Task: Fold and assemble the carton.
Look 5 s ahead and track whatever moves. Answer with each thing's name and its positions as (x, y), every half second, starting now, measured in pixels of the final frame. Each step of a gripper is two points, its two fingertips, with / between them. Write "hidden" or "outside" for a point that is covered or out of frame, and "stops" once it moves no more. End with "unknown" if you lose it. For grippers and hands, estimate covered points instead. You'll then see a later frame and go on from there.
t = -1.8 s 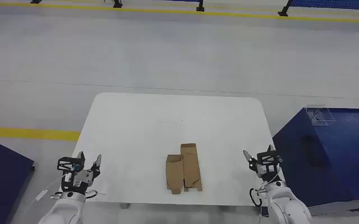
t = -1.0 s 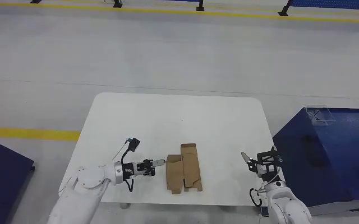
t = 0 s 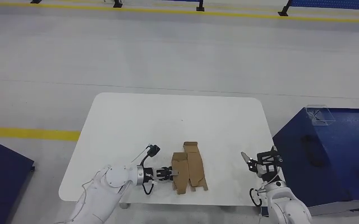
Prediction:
brown cardboard carton: (188, 169) (187, 171) (190, 172) (195, 173) (200, 175) (201, 171) (210, 147) (214, 137) (217, 133) (215, 150) (202, 147)
robot's left gripper: (179, 173)/(179, 173) (175, 173)/(175, 173) (177, 174)/(177, 174) (181, 175)/(181, 175) (187, 178)/(187, 176) (159, 169)/(155, 158) stops
robot's right gripper: (240, 154)/(272, 148) (240, 154)/(272, 148) (236, 148)/(253, 146) (220, 164)/(212, 175) (206, 171)/(206, 171) (206, 171)/(206, 171) (224, 138)/(223, 138) (215, 146)/(214, 146) (228, 148)/(228, 149) (207, 141)/(207, 142) (214, 140)/(213, 140)

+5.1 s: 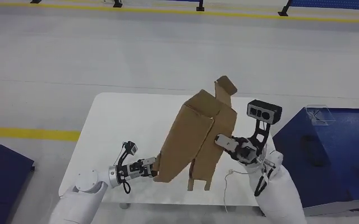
brown cardboard carton: (197, 137) (198, 134) (270, 104) (248, 119) (225, 134) (202, 146) (183, 145) (186, 145) (244, 138) (228, 137) (211, 141)
robot's right gripper: (215, 137)/(215, 137) (213, 140)/(212, 140) (255, 106)/(255, 105) (214, 156)/(214, 156) (229, 152)/(229, 151) (202, 158)/(201, 158) (203, 148)/(203, 147) (203, 146)/(203, 146) (240, 145)/(240, 145) (247, 146)/(247, 146) (231, 138)/(231, 138)

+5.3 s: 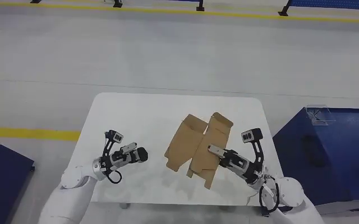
brown cardboard carton: (199, 147) (174, 170) (169, 170) (176, 175) (178, 180) (187, 168) (190, 163) (192, 161) (198, 155) (205, 148) (203, 150)
robot's left gripper: (148, 152)/(135, 144) (159, 165)/(148, 159) (163, 167)/(162, 167) (170, 171)/(170, 171) (172, 178)/(172, 178) (167, 169)/(161, 181) (184, 187)/(176, 216) (176, 178)/(170, 202) (162, 156)/(162, 183) (155, 146)/(164, 180) (149, 142)/(178, 182)
robot's right gripper: (207, 147)/(207, 147) (178, 170)/(178, 170) (176, 167)/(176, 167) (202, 143)/(192, 160) (190, 149)/(187, 157) (198, 142)/(198, 142) (184, 152)/(184, 152) (200, 139)/(199, 139) (203, 131)/(203, 131) (213, 121)/(213, 121) (199, 127)/(199, 128)

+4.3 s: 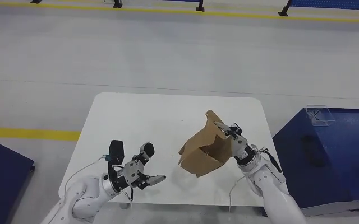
brown cardboard carton: (206, 148) (204, 149) (202, 151) (204, 152) (203, 155) (200, 158) (196, 156) (185, 151) (181, 149) (189, 163) (197, 174)
robot's left gripper: (155, 146)/(165, 180) (149, 134)/(169, 174) (147, 142)/(179, 173) (156, 138)/(188, 170) (167, 138)/(194, 164) (182, 144)/(191, 153) (184, 148)/(184, 149) (169, 143)/(170, 143) (175, 151)/(175, 152) (183, 161)/(183, 161) (191, 174)/(191, 174)
robot's right gripper: (213, 120)/(213, 121) (206, 123)/(206, 124) (194, 132)/(194, 132) (196, 134)/(196, 134) (197, 135)/(197, 135) (195, 136)/(194, 137) (207, 125)/(191, 147) (261, 102)/(230, 129) (266, 101)/(231, 129) (265, 118)/(229, 145) (245, 137)/(216, 168)

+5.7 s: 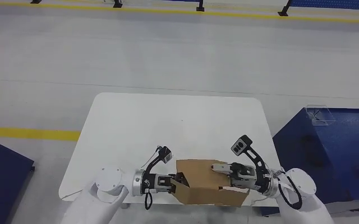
brown cardboard carton: (204, 183) (204, 166) (211, 155) (209, 155) (202, 162) (200, 166) (201, 164) (203, 159) (207, 158) (213, 161) (209, 167)
robot's left gripper: (196, 185)/(196, 185) (173, 150)/(173, 143) (167, 148)/(169, 139) (159, 138)/(164, 135) (170, 151)/(190, 179) (177, 153)/(199, 176) (181, 154)/(201, 182) (183, 157)/(203, 189) (142, 141)/(160, 164) (161, 150)/(181, 168) (165, 151)/(188, 170)
robot's right gripper: (212, 165)/(206, 173) (210, 164)/(209, 164) (218, 149)/(217, 150) (218, 149)/(218, 149) (203, 166)/(203, 166) (204, 167)/(204, 167) (202, 168)/(202, 168) (199, 170)/(199, 170) (221, 154)/(220, 154) (225, 160)/(224, 160) (218, 164)/(218, 164)

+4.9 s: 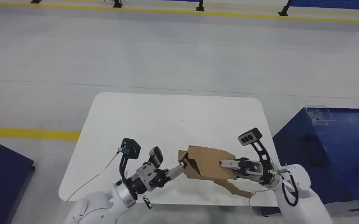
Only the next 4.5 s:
brown cardboard carton: (210, 165) (206, 176) (207, 171) (206, 178) (205, 181) (209, 172) (211, 165) (207, 169) (203, 170) (203, 174)
robot's left gripper: (163, 150)/(185, 169) (171, 153)/(195, 172) (169, 150)/(193, 170) (152, 148)/(174, 172) (155, 146)/(179, 164) (155, 143)/(178, 160) (155, 146)/(177, 165) (164, 152)/(186, 171) (159, 148)/(181, 164) (162, 151)/(186, 168)
robot's right gripper: (219, 163)/(219, 163) (214, 171)/(214, 171) (216, 166)/(216, 166) (217, 165)/(217, 165) (215, 177)/(215, 177) (223, 161)/(223, 161) (221, 159)/(221, 160) (215, 171)/(215, 171) (211, 163)/(211, 163) (207, 174)/(206, 174)

